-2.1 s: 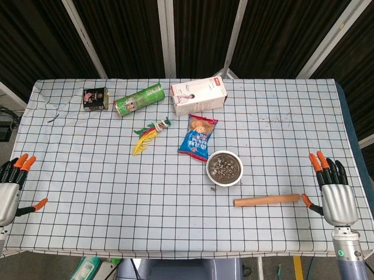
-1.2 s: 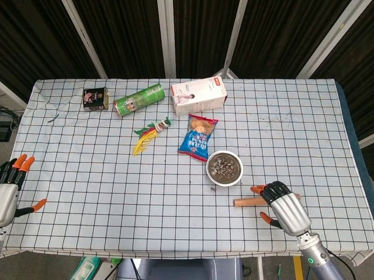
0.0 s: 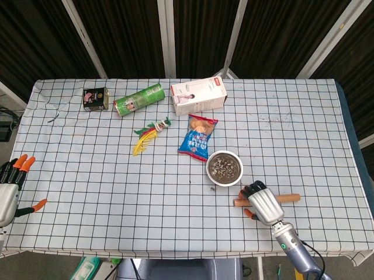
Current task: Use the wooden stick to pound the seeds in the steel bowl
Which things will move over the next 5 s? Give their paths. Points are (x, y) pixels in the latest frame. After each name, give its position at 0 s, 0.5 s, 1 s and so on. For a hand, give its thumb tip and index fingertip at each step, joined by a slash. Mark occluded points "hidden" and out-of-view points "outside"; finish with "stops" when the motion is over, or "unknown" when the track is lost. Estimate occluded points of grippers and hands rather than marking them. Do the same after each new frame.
wooden stick: (267, 201) (267, 201) (268, 202) (268, 202) (268, 204) (266, 204) (264, 197) (275, 165) (277, 147) (260, 145) (242, 150)
right robot hand: (245, 209)/(240, 197) (243, 209)/(239, 199) (240, 208)/(237, 201) (240, 208)/(238, 201) (240, 208)/(238, 201) (238, 209)/(236, 201) (240, 199)/(238, 191) (269, 162)/(269, 152) (282, 141)/(286, 131) (268, 139)/(272, 129) (248, 144)/(252, 133)

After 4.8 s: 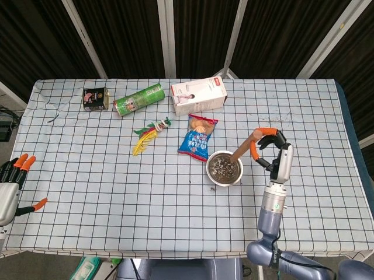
wooden stick: (245, 147) (236, 153) (230, 158) (230, 159) (230, 159) (229, 159) (228, 155) (229, 157) (229, 159) (236, 148) (271, 145)
right robot hand: (253, 142)/(257, 131) (241, 147)/(244, 136) (235, 152)/(238, 142) (233, 153)/(237, 143) (233, 154)/(237, 143) (232, 153)/(236, 143) (231, 149)/(235, 139) (231, 151)/(234, 141) (230, 153)/(233, 143) (237, 144)/(241, 133) (271, 143)/(273, 130)

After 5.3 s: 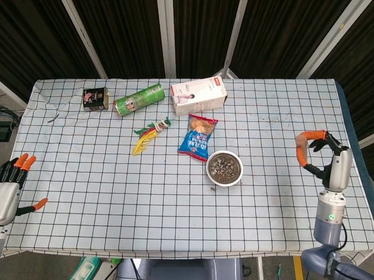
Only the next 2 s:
wooden stick: (302, 150) (311, 170) (286, 184) (269, 189) (268, 189)
right robot hand: (299, 148)/(301, 135) (296, 168)/(296, 157) (290, 179)/(292, 182) (293, 184)/(296, 175) (297, 188)/(301, 151)

